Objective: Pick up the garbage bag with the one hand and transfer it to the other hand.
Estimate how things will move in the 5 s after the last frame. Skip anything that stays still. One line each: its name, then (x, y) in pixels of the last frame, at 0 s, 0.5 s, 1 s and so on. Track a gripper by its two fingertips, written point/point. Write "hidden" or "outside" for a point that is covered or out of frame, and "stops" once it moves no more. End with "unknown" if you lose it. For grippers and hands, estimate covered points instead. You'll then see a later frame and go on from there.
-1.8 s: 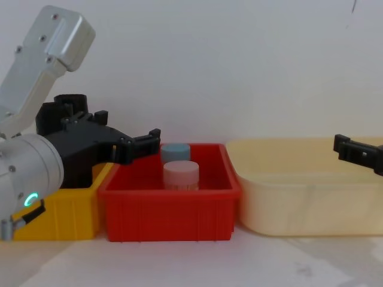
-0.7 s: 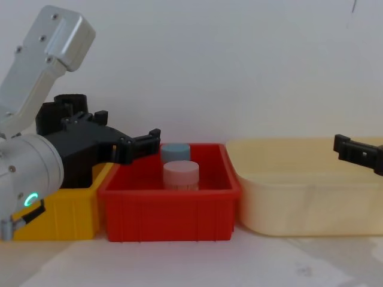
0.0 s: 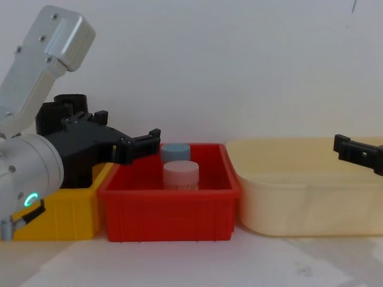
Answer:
robot's left gripper: (110, 116)/(159, 136) (112, 116)/(161, 136) (98, 86)/(146, 106) (28, 69)/(76, 87) outside/(25, 112) outside/(29, 128) (16, 119)/(57, 128) (29, 113)/(70, 121) (44, 115)/(82, 122) (58, 117)/(94, 123) (68, 118)/(92, 122)
robot's right gripper: (338, 142)/outside (337, 141)/outside (317, 114)/(366, 109) (267, 89)/(310, 89) (225, 93)/(267, 92) (214, 113)/(255, 106) (208, 123)/(248, 112) (208, 128)/(247, 115) (212, 133)/(250, 120) (209, 133)/(246, 121) (190, 132)/(227, 122)

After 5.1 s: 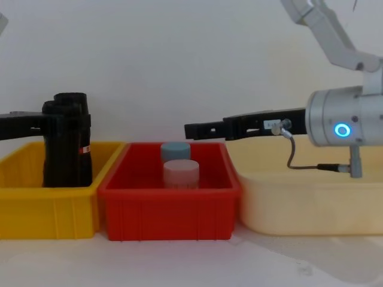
black garbage bag roll: (62, 159) (63, 159) (63, 159) (63, 159) (63, 159) (63, 159) (61, 150) (61, 80) (106, 42) (164, 38) (224, 43)
pink-lidded toothpick jar: (181, 194) (181, 194) (181, 194) (181, 194) (180, 194) (179, 194) (178, 190) (177, 135) (228, 70) (256, 91) (279, 133)
robot's left gripper: (70, 119)/(90, 121) (74, 119)/(87, 121) (74, 119)/(87, 121) (74, 119)/(87, 121) (74, 119)/(87, 121) (74, 119)/(87, 121) (72, 108)/(85, 111) (69, 37)/(83, 39) outside outside (265, 0)/outside
robot's right gripper: (187, 133)/(224, 124) (168, 151)/(203, 143) (157, 164)/(192, 151) (155, 176)/(189, 157) (156, 180)/(186, 161) (160, 178)/(182, 164) (159, 174)/(180, 159) (159, 119)/(182, 105) (210, 43)/(235, 31) (283, 31)/(311, 21) (342, 66)/(370, 57)

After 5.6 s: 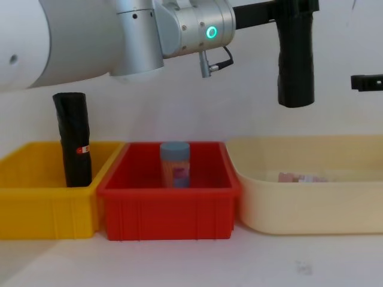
black garbage bag roll: (296, 48) (302, 49) (306, 49) (306, 49) (306, 49) (306, 49) (305, 49) (304, 49) (311, 48) (335, 57) (354, 113)
robot's left gripper: (303, 4)/(318, 1) (312, 5)/(326, 2) (314, 5)/(329, 2) (315, 5)/(330, 2) (315, 5)/(330, 2) (315, 5)/(330, 2) (315, 5)/(330, 2) (313, 5)/(333, 2) (305, 7)/outside stops
robot's right gripper: (353, 81)/outside (329, 64)/(369, 49) (301, 63)/(341, 46) (300, 65)/(342, 52) (286, 63)/(327, 53) (276, 60)/(313, 52) (280, 58)/(303, 53) (279, 58)/(301, 53) (286, 55)/(309, 50) (311, 59)/(334, 55) (310, 65)/(342, 58)

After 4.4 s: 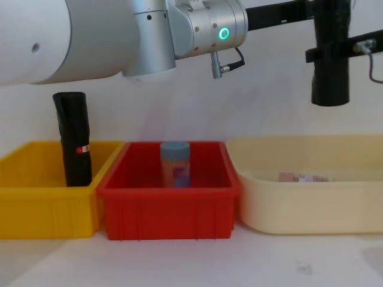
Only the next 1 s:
black garbage bag roll: (332, 46) (350, 102) (368, 158)
robot's right gripper: (308, 57)/(331, 53) (312, 64)/(340, 58) (306, 68)/(347, 59)

